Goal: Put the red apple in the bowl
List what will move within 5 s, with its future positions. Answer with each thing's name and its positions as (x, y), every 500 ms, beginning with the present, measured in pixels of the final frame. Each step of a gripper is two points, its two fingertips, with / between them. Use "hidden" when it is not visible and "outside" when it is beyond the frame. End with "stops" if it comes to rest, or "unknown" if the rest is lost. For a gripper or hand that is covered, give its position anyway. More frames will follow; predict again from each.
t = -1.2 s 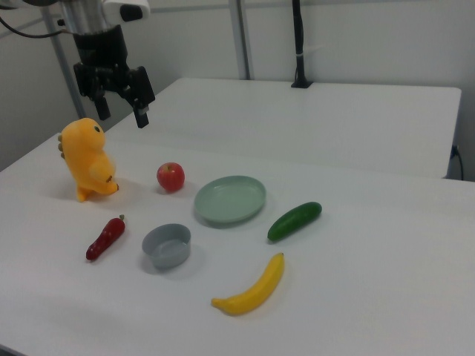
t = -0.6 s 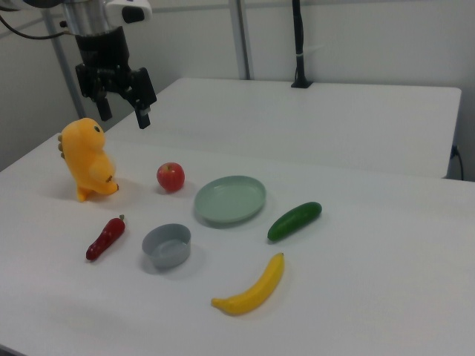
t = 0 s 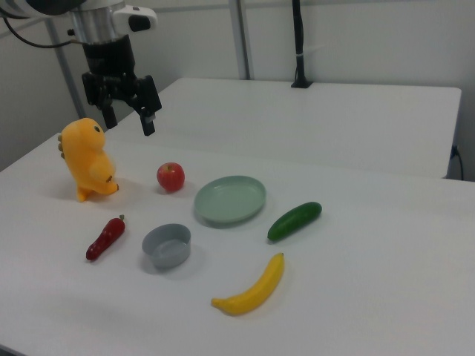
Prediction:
red apple: (171, 177) (171, 177) (171, 177) (171, 177) (171, 177) (171, 177) (171, 177) (171, 177) (172, 177) (173, 167) (172, 145)
gripper: (149, 133)/(115, 127) (154, 139)/(121, 137) (176, 128)/(149, 124) (165, 130)/(142, 121) (171, 143)/(147, 133) (173, 159)/(149, 152) (182, 164)/(158, 160) (185, 167)/(161, 165) (186, 174)/(164, 174) (185, 170)/(164, 170) (189, 138)/(168, 136)

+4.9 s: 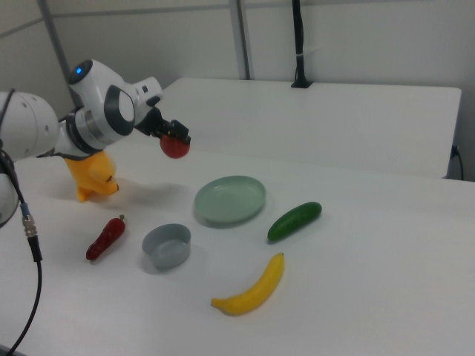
red apple: (175, 144) (156, 153) (137, 163) (144, 191) (152, 217) (159, 227) (163, 234) (163, 237) stops
gripper: (189, 143)/(169, 141) (180, 128)/(161, 125) (152, 162)/(134, 158) (147, 210)/(127, 207) (168, 215)/(145, 211) (177, 228)/(153, 224) (181, 229)/(153, 225) (182, 212)/(155, 208) (165, 164)/(140, 155) (135, 137)/(110, 126) (145, 134)/(113, 124)

